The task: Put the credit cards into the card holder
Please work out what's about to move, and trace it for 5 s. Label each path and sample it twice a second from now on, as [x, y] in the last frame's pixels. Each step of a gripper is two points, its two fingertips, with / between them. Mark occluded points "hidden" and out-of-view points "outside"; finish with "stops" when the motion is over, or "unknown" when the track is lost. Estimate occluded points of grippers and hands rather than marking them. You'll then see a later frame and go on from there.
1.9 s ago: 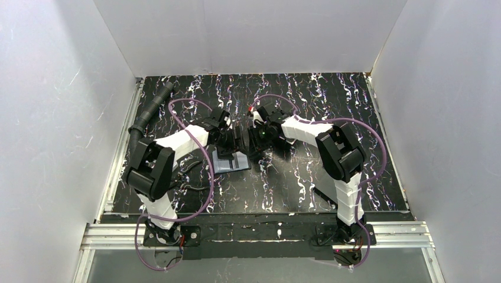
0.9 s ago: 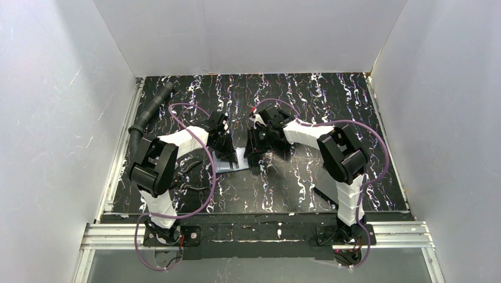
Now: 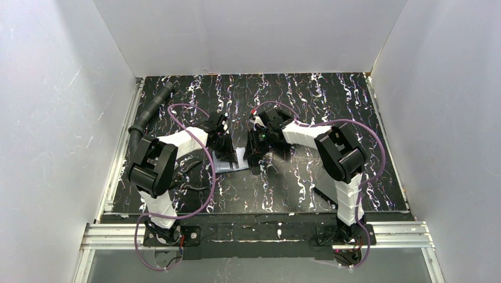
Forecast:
black card holder with blue sleeves: [233, 160] [233, 160] [233, 160] [233, 162] [238, 164] [242, 164] stops
robot's left gripper: [237, 161]/[237, 161] [237, 161]/[237, 161] [236, 161]/[236, 161] [226, 152]/[232, 149] [224, 166]/[228, 165] [227, 165]/[230, 163] [225, 164]/[231, 161] [223, 163]/[228, 160] [235, 159]/[238, 157] [234, 163]/[236, 162] [233, 164]/[235, 163]
robot's right gripper: [243, 158]/[247, 158] [242, 157]/[245, 158] [241, 158]/[242, 158] [243, 161]/[243, 161] [246, 160]/[248, 160] [239, 162]/[243, 161] [232, 160]/[238, 160] [236, 164]/[240, 164] [240, 165]/[240, 165] [248, 165]/[252, 165] [243, 164]/[253, 163]

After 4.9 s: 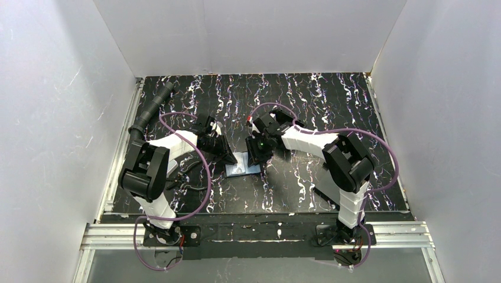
robot's right gripper: [249, 165]/[255, 164] [240, 161]/[252, 160] [259, 122]/[276, 125] [262, 114]/[279, 124] [261, 113]/[276, 123] [260, 113]/[273, 122] [262, 114]/[271, 121] [264, 116]/[269, 119] stops

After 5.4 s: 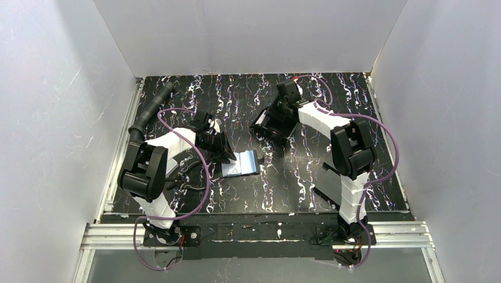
grey credit card with black stripe: [261, 118] [258, 115] [258, 112] [255, 116] [247, 145] [248, 167] [249, 167] [247, 165] [244, 162] stops
robot's right gripper: [266, 112]/[268, 114] [265, 109]/[266, 110] [264, 109]/[264, 109] [254, 110]/[254, 110] [247, 155]/[247, 155] [248, 161]/[248, 161] [250, 162]/[250, 162] [247, 159]/[247, 159] [244, 155]/[244, 156] stops

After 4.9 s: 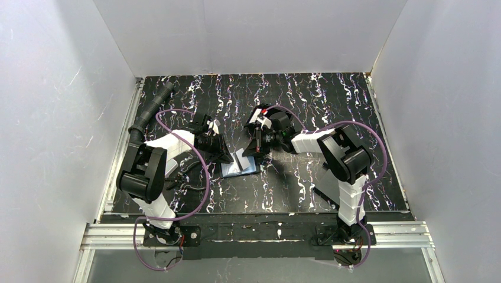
robot's right gripper: [244, 154]/[244, 154] [244, 153]/[244, 153] [245, 152]/[245, 152] [244, 153]/[244, 153] [244, 157]/[247, 157] [241, 159]/[246, 159] [237, 160]/[241, 160] [234, 161]/[240, 161] [233, 160]/[239, 162] [228, 160]/[241, 164] [232, 170]/[246, 170]

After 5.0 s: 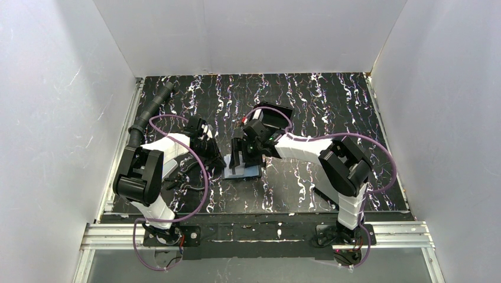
robot's left gripper: [226, 166]/[226, 166] [226, 166]/[226, 166] [226, 167]/[227, 167] [226, 169]/[226, 168] [221, 166]/[226, 164] [218, 166]/[228, 162] [218, 168]/[228, 164] [218, 168]/[229, 164] [222, 167]/[229, 164] [223, 170]/[229, 167] [232, 151]/[236, 147]
robot's right gripper: [230, 166]/[246, 166] [230, 170]/[240, 171] [232, 171]/[245, 170] [228, 168]/[240, 167] [244, 159]/[263, 152] [256, 155]/[269, 150] [258, 156]/[266, 153] [267, 152]/[267, 152] [245, 147]/[245, 147] [235, 165]/[238, 164] [230, 169]/[242, 165]

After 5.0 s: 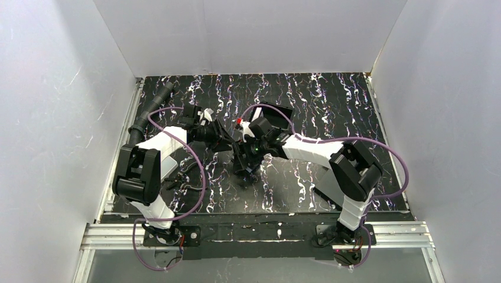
black card holder with blue sleeves: [246, 169] [246, 165] [245, 170] [246, 169] [245, 160] [240, 157] [242, 156] [246, 157] [257, 159] [264, 159] [266, 159]
robot's left gripper: [232, 148]/[236, 144] [226, 158]/[230, 155] [222, 162]/[226, 158] [219, 161]/[223, 158] [219, 161]/[223, 157] [223, 167]/[227, 162] [234, 166]/[238, 161] [245, 160]/[249, 155] [259, 158]/[263, 154] [265, 162]/[271, 158] [263, 163]/[266, 161]
robot's right gripper: [233, 170]/[245, 165] [247, 166]/[259, 150] [245, 175]/[255, 157] [248, 164]/[252, 158] [248, 154]/[248, 154] [247, 155]/[247, 155] [251, 155]/[252, 155] [254, 158]/[256, 158] [258, 169]/[272, 171] [285, 165]/[301, 168] [280, 155]/[286, 156]

